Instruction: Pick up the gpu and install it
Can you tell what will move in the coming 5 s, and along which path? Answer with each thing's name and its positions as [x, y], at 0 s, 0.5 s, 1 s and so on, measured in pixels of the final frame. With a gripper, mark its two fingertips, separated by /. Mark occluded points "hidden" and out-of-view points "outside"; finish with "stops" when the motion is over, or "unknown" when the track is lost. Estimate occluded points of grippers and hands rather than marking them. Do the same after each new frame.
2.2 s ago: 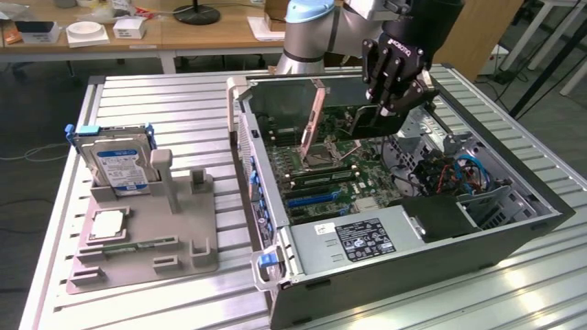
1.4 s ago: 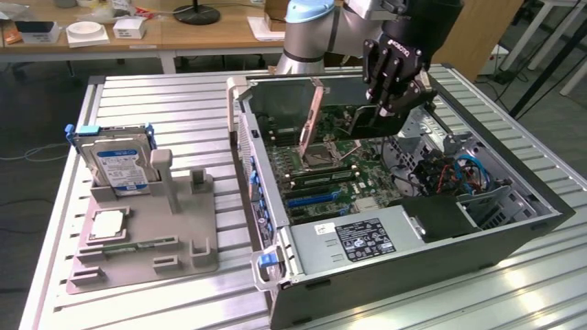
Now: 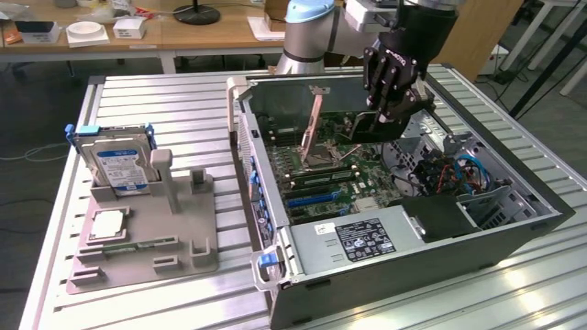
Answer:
green graphics card: [354, 126] [354, 127] [353, 129] [352, 131] [351, 133] [350, 136] [350, 138] [349, 140] [349, 142] [347, 144] [346, 146]
gripper: [370, 124]/[375, 131] [369, 125]/[374, 132] [368, 127]/[373, 135] [367, 129]/[372, 136] [366, 132]/[371, 139] [366, 134]/[370, 141] [365, 136]/[370, 143] [364, 138]/[369, 145] [363, 140]/[368, 147] [362, 143]/[367, 150] [362, 145]/[366, 152]

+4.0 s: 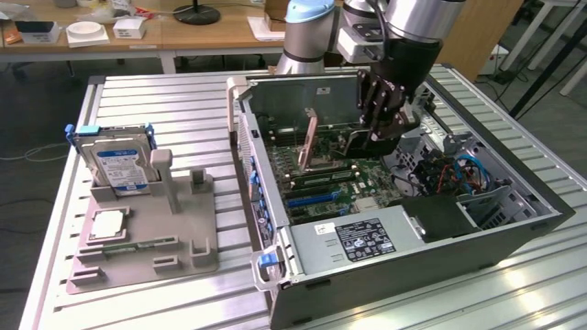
green graphics card: [349, 142] [347, 144] [346, 146] [346, 149] [345, 150] [344, 153] [343, 155] [343, 157] [342, 159] stops
gripper: [363, 140]/[368, 147] [362, 143]/[367, 150] [362, 145]/[366, 152] [361, 147]/[366, 154] [360, 149]/[365, 156] [360, 150]/[364, 158] [359, 152]/[363, 159] [358, 154]/[363, 161] [357, 156]/[362, 163] [356, 158]/[360, 165] [355, 160]/[359, 168]

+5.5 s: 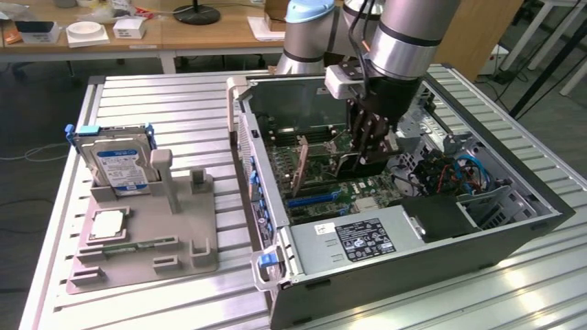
green graphics card: [338, 165] [338, 167] [337, 169] [335, 171] [334, 173] [333, 175] stops
gripper: [353, 163]/[357, 170] [352, 164]/[356, 171] [350, 166]/[354, 173] [349, 167]/[353, 174] [348, 169]/[352, 176] [347, 170]/[351, 177] stops

